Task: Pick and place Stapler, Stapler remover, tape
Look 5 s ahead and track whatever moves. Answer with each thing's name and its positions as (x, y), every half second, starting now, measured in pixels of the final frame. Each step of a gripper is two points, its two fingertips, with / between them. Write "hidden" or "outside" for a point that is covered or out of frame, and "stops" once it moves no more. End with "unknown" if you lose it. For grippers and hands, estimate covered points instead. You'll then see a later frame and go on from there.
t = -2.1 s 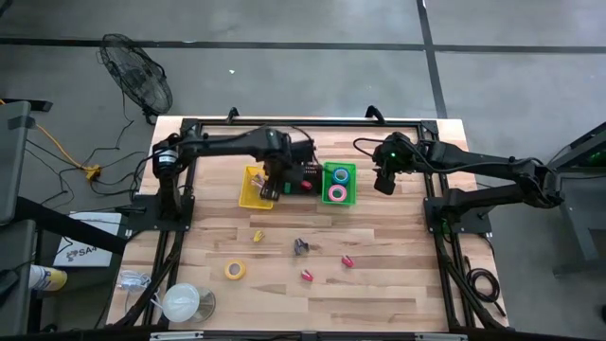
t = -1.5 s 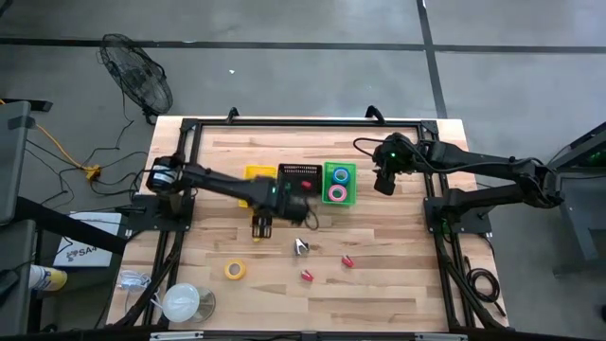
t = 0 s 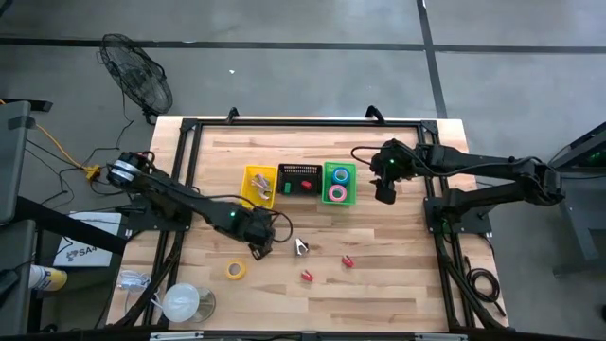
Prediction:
robot's left gripper: (255, 228)/(262, 238) (255, 229)/(262, 238) (255, 230)/(261, 238) (260, 234)/(262, 237) (292, 207)/(293, 211) (297, 175)/(297, 178) (294, 168)/(293, 171) (297, 175)/(296, 178) (299, 175)/(297, 179) (301, 173)/(297, 182) (297, 169)/(293, 180)

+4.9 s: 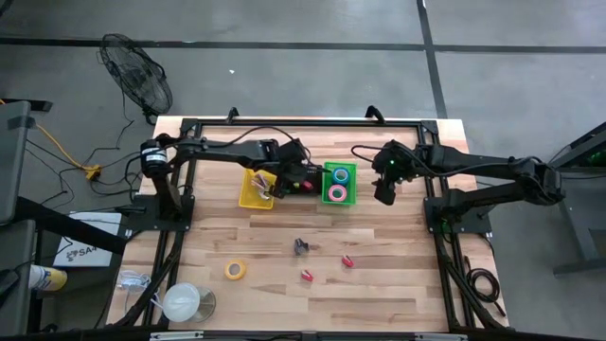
red mini stapler: (347, 261) (347, 261) (347, 261) (347, 261) (347, 261) (347, 261) (347, 261) (346, 261) (333, 246) (308, 206) (307, 178)
robot's left gripper: (299, 170)/(295, 180) (294, 163)/(288, 174) (283, 174)/(277, 185) (266, 184)/(261, 196) (261, 192)/(256, 205) stops
robot's right gripper: (371, 184)/(375, 174) (372, 211)/(378, 202) (363, 241)/(367, 231) (349, 267)/(354, 256) (346, 275)/(352, 265) (344, 269)/(350, 259) (343, 263)/(349, 253) (345, 260)/(347, 257) (336, 249)/(338, 246) (305, 210)/(306, 207) (305, 186)/(305, 182)

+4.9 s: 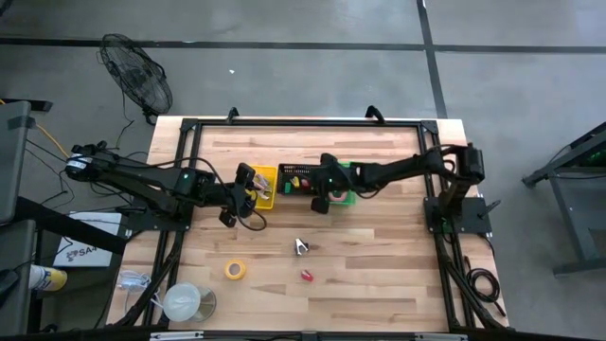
yellow tape roll: (235, 270) (235, 270) (235, 270) (235, 270) (235, 270) hidden hidden hidden (283, 237) (308, 207) (310, 207)
robot's left gripper: (261, 188)/(256, 200) (260, 188)/(256, 200) (258, 188)/(255, 201) (249, 204)/(246, 217) (237, 234)/(235, 247) (233, 252)/(234, 265) (233, 252)/(234, 264) (245, 258)/(245, 260) (280, 225)/(279, 227) (307, 201)/(307, 203) (311, 202)/(310, 204)
robot's right gripper: (304, 187)/(305, 184) (305, 183)/(306, 178) (305, 184)/(306, 174) (312, 177)/(313, 165) (323, 183)/(323, 171) (327, 190)/(326, 178) (329, 194)/(329, 181) (335, 203)/(333, 191) (339, 218)/(332, 209) (333, 212)/(325, 209) (321, 216)/(313, 214)

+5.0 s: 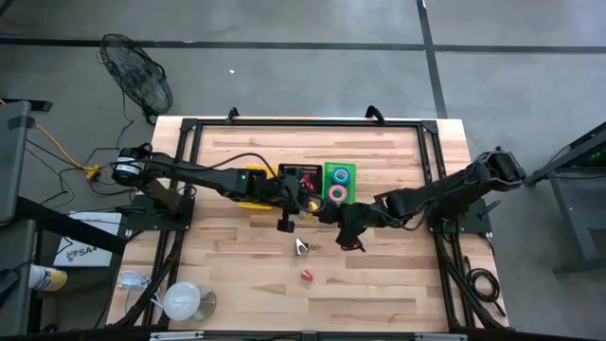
yellow tape roll: (310, 207) (310, 207) (310, 207) (310, 207) (310, 207) hidden hidden hidden (351, 174) (353, 181) hidden
robot's left gripper: (311, 202)/(310, 204) (311, 202)/(310, 204) (309, 203)/(308, 205) (309, 203)/(308, 205) (309, 202)/(308, 206) (311, 198)/(308, 209) (298, 180)/(296, 191) (293, 177)/(291, 189) stops
robot's right gripper: (321, 216)/(313, 214) (316, 218)/(308, 217) (312, 212)/(305, 210) (312, 216)/(306, 215) (311, 215)/(307, 214) (314, 215)/(309, 213) (331, 196)/(327, 193) (354, 181)/(349, 178) (355, 179)/(349, 177) (358, 189)/(352, 188) (353, 199)/(347, 198)

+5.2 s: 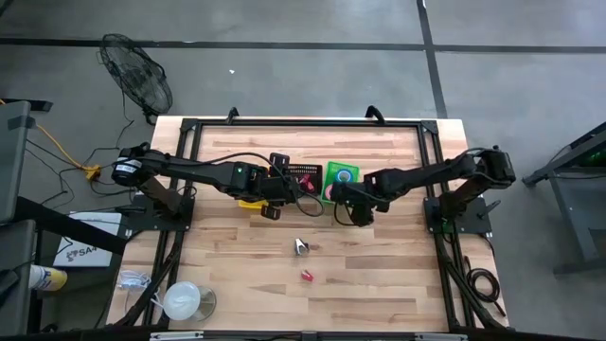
robot's left gripper: (290, 176)/(288, 188) (290, 177)/(288, 188) (290, 178)/(288, 189) (286, 179)/(284, 190) (283, 200)/(278, 211) (297, 222)/(289, 231) (300, 228)/(292, 235) (301, 233)/(293, 239) (302, 237)/(293, 243) stops
robot's right gripper: (353, 201)/(347, 200) (350, 202)/(344, 200) (352, 197)/(343, 192) (353, 184)/(346, 175) (364, 186)/(362, 173) (366, 193)/(363, 180) (370, 195)/(367, 182) stops

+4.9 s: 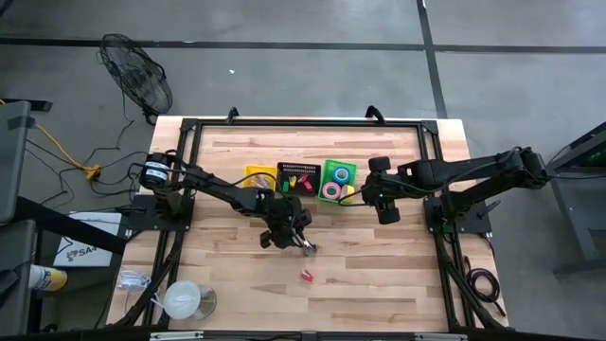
robot's left gripper: (305, 241)/(295, 246) (309, 241)/(300, 246) (313, 237)/(304, 241) (312, 239)/(303, 243) (316, 231)/(306, 236) (326, 200)/(320, 219) (310, 206)/(312, 226) (304, 209)/(317, 225) (319, 230)/(335, 239) (304, 237)/(322, 242) (303, 246)/(321, 248)
robot's right gripper: (370, 199)/(367, 186) (364, 212)/(363, 199) (365, 219)/(364, 206) (366, 220)/(364, 207) (366, 220)/(364, 207) (370, 221)/(369, 208) (392, 206)/(391, 193) (407, 187)/(407, 174) (416, 191)/(415, 178) (426, 193)/(424, 179) (427, 193)/(425, 180)

